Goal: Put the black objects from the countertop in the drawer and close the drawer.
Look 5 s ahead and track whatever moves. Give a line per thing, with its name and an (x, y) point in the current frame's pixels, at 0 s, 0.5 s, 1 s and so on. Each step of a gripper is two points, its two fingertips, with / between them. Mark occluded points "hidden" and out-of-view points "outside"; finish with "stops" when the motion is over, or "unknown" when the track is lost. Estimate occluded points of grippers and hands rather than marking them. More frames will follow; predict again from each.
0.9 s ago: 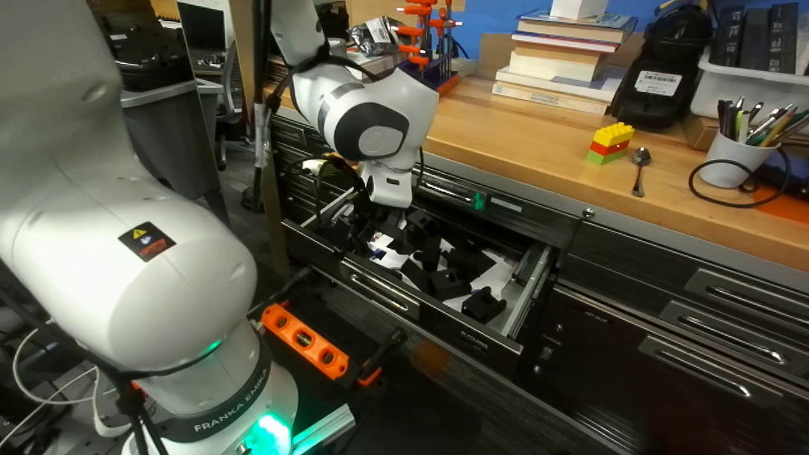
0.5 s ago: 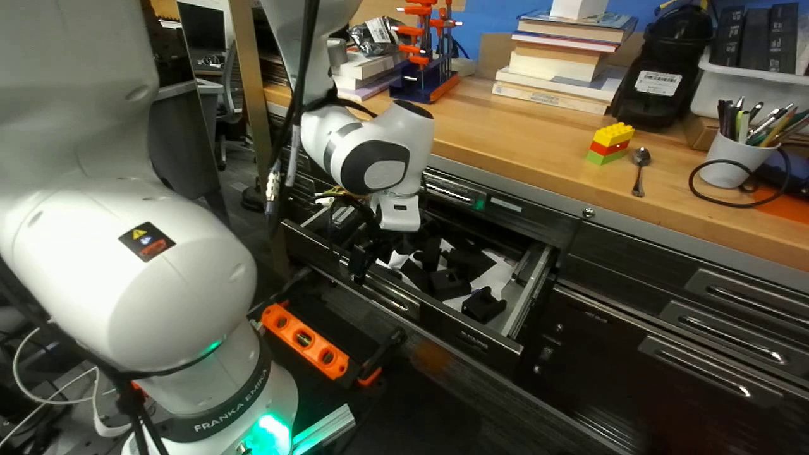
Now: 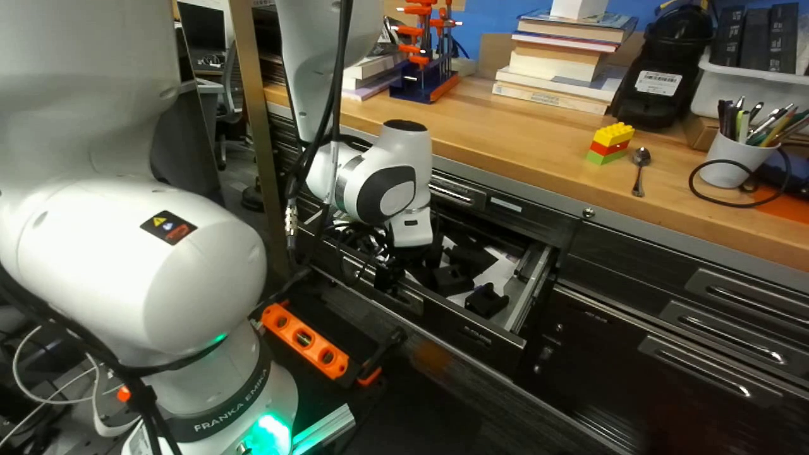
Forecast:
black drawer with metal handle: (416, 265) (425, 256) (435, 245) (437, 243) stops
gripper: (392, 297)/(414, 273) (420, 290)/(442, 262) (432, 270)/(451, 238) (435, 265)/(451, 231) (439, 255)/(450, 222) (388, 246)/(404, 219) (345, 245)/(365, 221) (336, 259)/(356, 236) (337, 281)/(356, 258) (355, 297)/(372, 274) (383, 303)/(400, 280)

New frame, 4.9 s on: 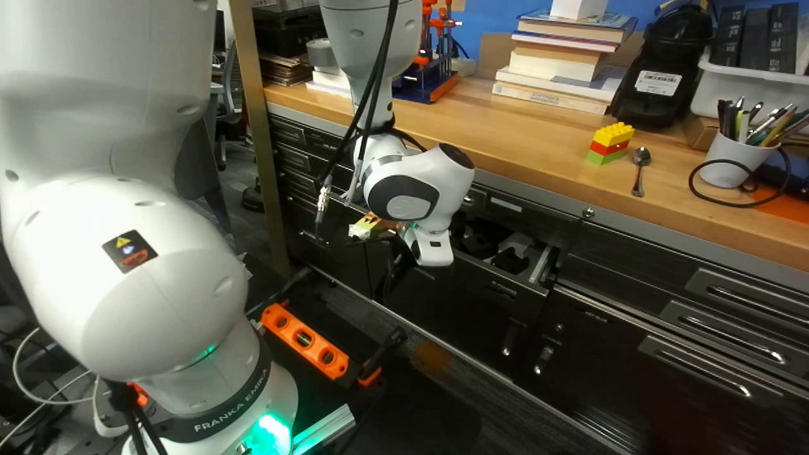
black drawer with metal handle: (439, 241) (445, 233) (451, 226) stops
gripper: (379, 302)/(397, 279) (406, 303)/(423, 278) (431, 288)/(445, 262) (442, 289)/(452, 262) (438, 271)/(445, 242) (426, 222)/(426, 191) (418, 164)/(407, 128) (400, 130)/(373, 88) (387, 112)/(343, 74) (407, 127)/(348, 106) (466, 115)/(400, 107)

